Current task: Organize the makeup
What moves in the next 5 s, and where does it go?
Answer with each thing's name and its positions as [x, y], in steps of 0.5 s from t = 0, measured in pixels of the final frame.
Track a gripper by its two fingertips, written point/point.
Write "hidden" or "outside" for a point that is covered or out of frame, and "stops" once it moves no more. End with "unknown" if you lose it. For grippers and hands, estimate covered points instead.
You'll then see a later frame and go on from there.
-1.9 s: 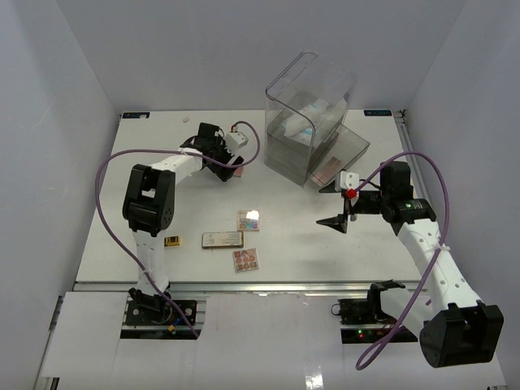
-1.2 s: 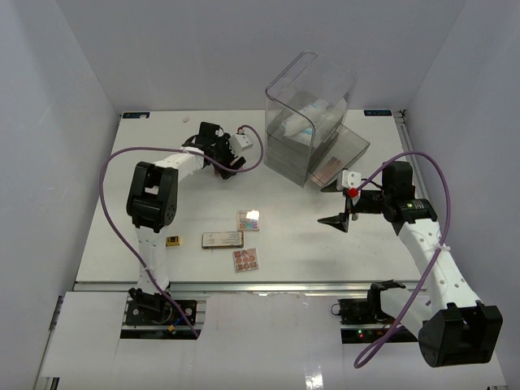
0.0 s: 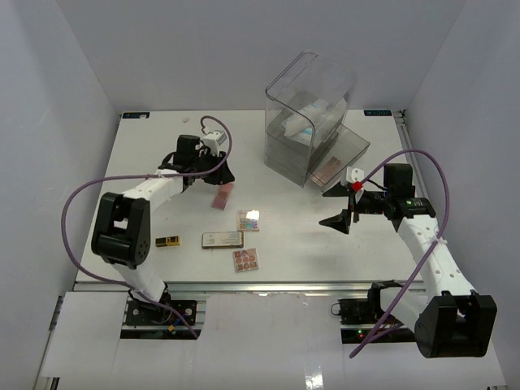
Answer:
narrow pink blush palette: [223, 195] [222, 197] [222, 197] [222, 197] [225, 199] [240, 203] [270, 205] [286, 218] [287, 225] stops
robot's left gripper: [230, 177]/[234, 178] [226, 177]/[243, 181] [211, 186]/[234, 190] [211, 193]/[230, 196] [219, 196]/[232, 198] [237, 193]/[249, 195] [272, 205]/[282, 210] [284, 217]/[291, 223] [289, 221]/[295, 227] [290, 225]/[296, 231] [285, 218]/[297, 229]
robot's right gripper: [318, 221]/[322, 195] [317, 223]/[320, 198] [316, 224]/[320, 200] [316, 225]/[320, 200] [316, 225]/[320, 200] [316, 224]/[320, 202] [317, 220]/[321, 195] [318, 220]/[316, 189] [310, 227]/[302, 209] [299, 226]/[295, 220] [299, 223]/[298, 221]

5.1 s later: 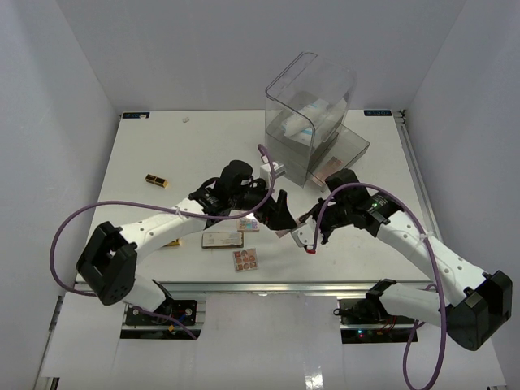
narrow pink blush palette: [292, 225] [317, 191] [332, 166] [329, 158] [330, 152] [333, 149] stops
square multicolor eyeshadow palette: [249, 220] [249, 220] [249, 220] [249, 220] [249, 220] [249, 220] [249, 220] [249, 220] [251, 218] hidden [305, 214]
robot's left gripper: [283, 213]/[296, 225] [239, 174]/[261, 189] [222, 190]/[246, 202] [220, 189]/[244, 201] [219, 190]/[243, 202] [226, 194]/[249, 206] [234, 218]/[257, 223] [239, 222]/[263, 223] [236, 219]/[261, 221] [242, 220]/[263, 223] [286, 216]/[304, 229]
robot's right gripper: [301, 223]/[299, 220] [329, 207]/[329, 204] [350, 161]/[350, 158] [346, 146]/[346, 143] [344, 147]/[342, 133] [354, 151]/[359, 124] [309, 213]/[318, 189] [321, 192]/[341, 178] [322, 190]/[342, 177] [326, 189]/[347, 176] [341, 190]/[362, 177]

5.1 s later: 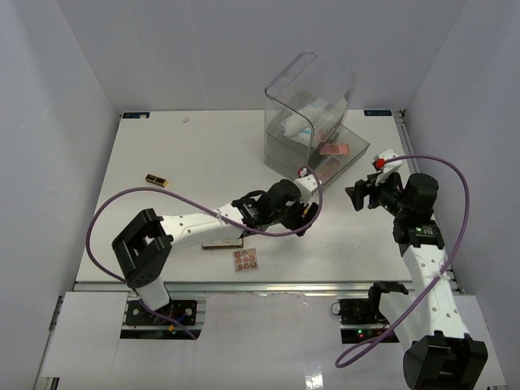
clear acrylic drawer: [336, 158] [336, 158] [336, 158] [335, 158] [332, 160] [329, 163] stops
wide dusty-rose palette: [327, 170] hidden hidden [326, 170] [322, 172] [319, 174] stops
robot's left gripper: [294, 208]/[311, 223] [336, 163]/[352, 181] [337, 151]/[352, 168] [326, 154]/[342, 169] [322, 155]/[338, 170] [316, 158]/[333, 171] [312, 161]/[331, 172] [311, 161]/[330, 172] [312, 162]/[332, 174] [311, 165]/[333, 178] [317, 163]/[339, 179]
robot's right gripper: [346, 188]/[367, 176] [356, 185]/[379, 176] [357, 184]/[381, 176] [357, 184]/[381, 176] [358, 184]/[382, 176] [358, 184]/[381, 176] [358, 184]/[382, 176] [358, 185]/[381, 176] [358, 185]/[381, 176] [358, 185]/[381, 176] [351, 190]/[375, 176]

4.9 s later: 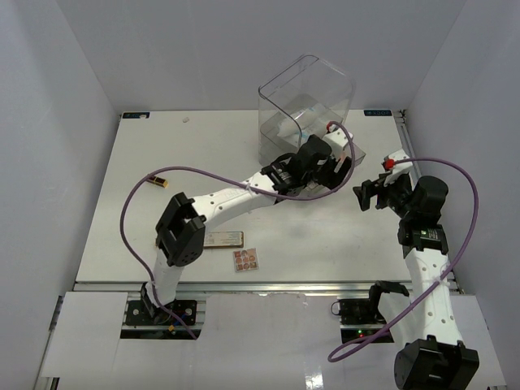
square copper nine-pan palette: [245, 260] [245, 260] [245, 260] [245, 260] [245, 260] [249, 262] [274, 243] [311, 197] [334, 163] [340, 156] [340, 159]
robot's left gripper: [320, 160]/[342, 175] [281, 181]/[303, 199] [201, 187]/[227, 195] [177, 186]/[205, 189] [173, 185]/[202, 188] [173, 186]/[202, 188] [174, 187]/[203, 189] [181, 188]/[208, 192] [185, 190]/[212, 194] stops
robot's right gripper: [354, 187]/[379, 175] [327, 217]/[337, 192] [278, 265]/[272, 240] [247, 273]/[243, 248] [247, 273]/[245, 248] [246, 269]/[244, 250] [271, 261]/[265, 242] [330, 199]/[341, 183] [337, 161]/[353, 152] [337, 157]/[353, 151] [334, 154]/[355, 146]

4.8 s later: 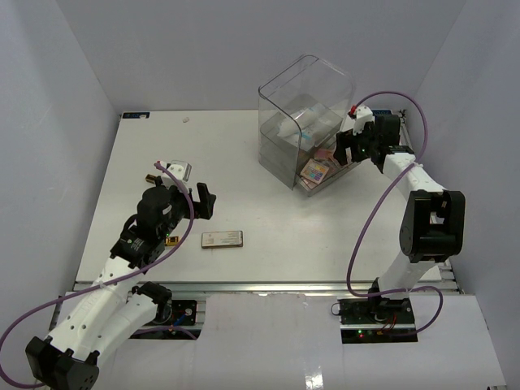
long cream and gold palette: [223, 240] [223, 240] [223, 240] [223, 240] [223, 240] [228, 236] [250, 222] [299, 191] [333, 168] [332, 161] [331, 160]
robot's left gripper: [188, 190]/[214, 195] [188, 190]/[214, 195] [169, 186]/[198, 186] [141, 189]/[170, 181] [138, 189]/[168, 180] [141, 188]/[170, 180] [149, 186]/[178, 181] [160, 184]/[189, 183] stops
robot's right gripper: [335, 155]/[355, 148] [316, 166]/[330, 147] [250, 243]/[248, 219] [227, 258]/[228, 235] [225, 249]/[227, 225] [225, 246]/[225, 231] [242, 250]/[240, 235] [299, 198]/[303, 182] [336, 176]/[344, 161] [341, 167]/[344, 151] [338, 166]/[337, 151]

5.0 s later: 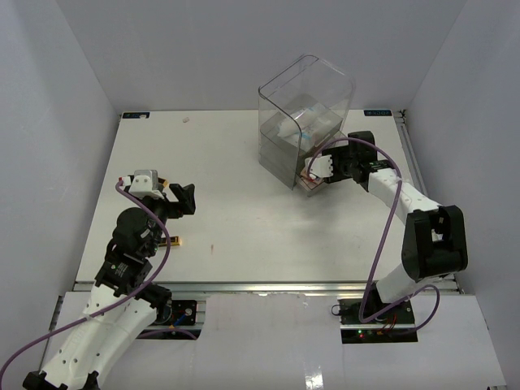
long cream and gold palette: [331, 160] [331, 158] [331, 158] [331, 158] [328, 155] [325, 144] [326, 136] hidden hidden hidden hidden
clear acrylic makeup organizer: [304, 121] [304, 121] [304, 121] [304, 121] [304, 121] [304, 120] [305, 115] [309, 111] stops
clear acrylic drawer: [327, 163] [327, 163] [327, 163] [327, 163] [324, 160] [311, 150] [305, 144] stops
robot's right gripper: [338, 166]/[337, 151] [339, 166]/[339, 141] [334, 174]/[342, 151] [338, 204]/[337, 200] [339, 178]/[338, 172] [322, 167]/[322, 159] [318, 169]/[320, 160] [310, 168]/[314, 161] [329, 160]/[334, 155] [329, 153]/[329, 153] [313, 154]/[321, 155]

